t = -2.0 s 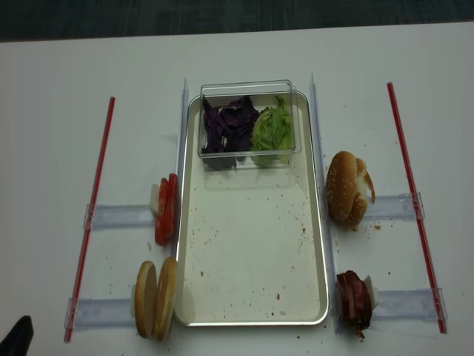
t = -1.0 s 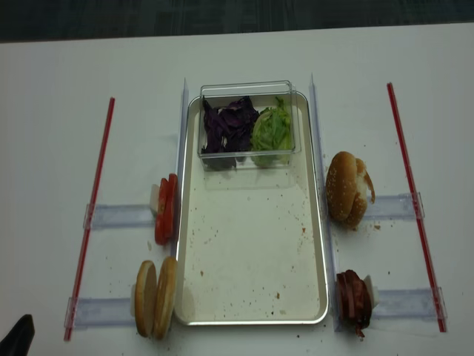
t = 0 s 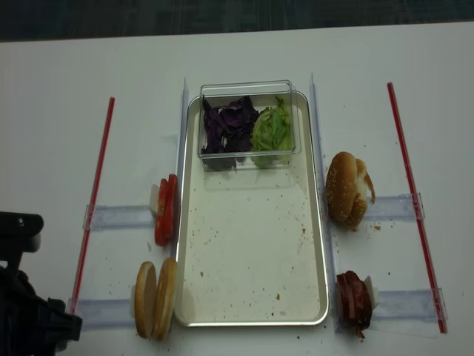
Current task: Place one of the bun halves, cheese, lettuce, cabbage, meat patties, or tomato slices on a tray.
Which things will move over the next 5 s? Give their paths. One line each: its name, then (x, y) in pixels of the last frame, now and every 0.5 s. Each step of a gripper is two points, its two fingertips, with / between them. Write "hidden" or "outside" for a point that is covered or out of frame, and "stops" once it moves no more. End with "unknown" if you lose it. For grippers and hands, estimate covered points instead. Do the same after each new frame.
plain bun half: (165, 299) (165, 299) (165, 299) (165, 299) (165, 299) (165, 299) (165, 300) (160, 299) (158, 298) (163, 268) (170, 229)
robot's left gripper: outside/(33, 334) (11, 310)/(48, 307) (62, 267)/(98, 265) (147, 270)/(185, 271) (160, 272)/(197, 273) (155, 275)/(191, 276) (157, 285)/(191, 288) (161, 282)/(177, 284) (163, 284)/(167, 285) (171, 261)/(175, 261) (178, 210)/(181, 211)

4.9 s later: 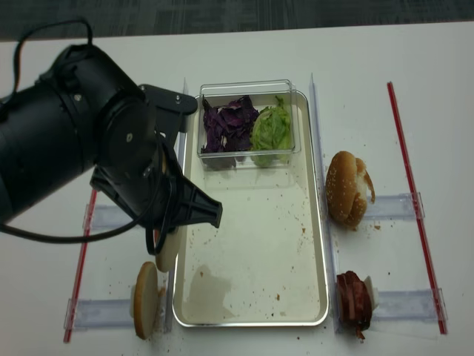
plain bun half: (170, 232) (170, 214) (170, 196) (227, 206) (258, 207) (258, 226) (254, 232) stops
robot's left gripper: (176, 216)/(180, 216) (177, 196)/(180, 197) (174, 181)/(177, 182) (261, 187)/(264, 187) (296, 184)/(299, 184) (283, 211)/(286, 210) (259, 213)/(276, 210) (248, 212)/(277, 208) (253, 176)/(284, 172) (243, 155)/(277, 153) (140, 178)/(177, 185)

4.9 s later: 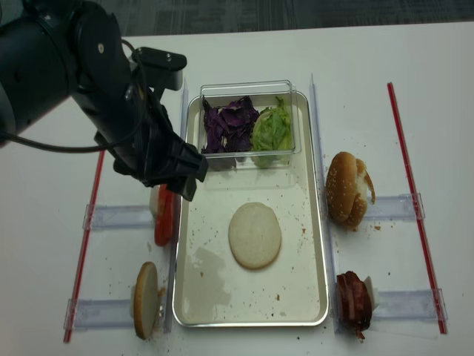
robot's left gripper: (161, 177)/(197, 183) (123, 177)/(160, 184) (39, 173)/(78, 170) (7, 175)/(46, 170) outside/(33, 192) outside/(25, 274) outside/(18, 317) outside outside stops

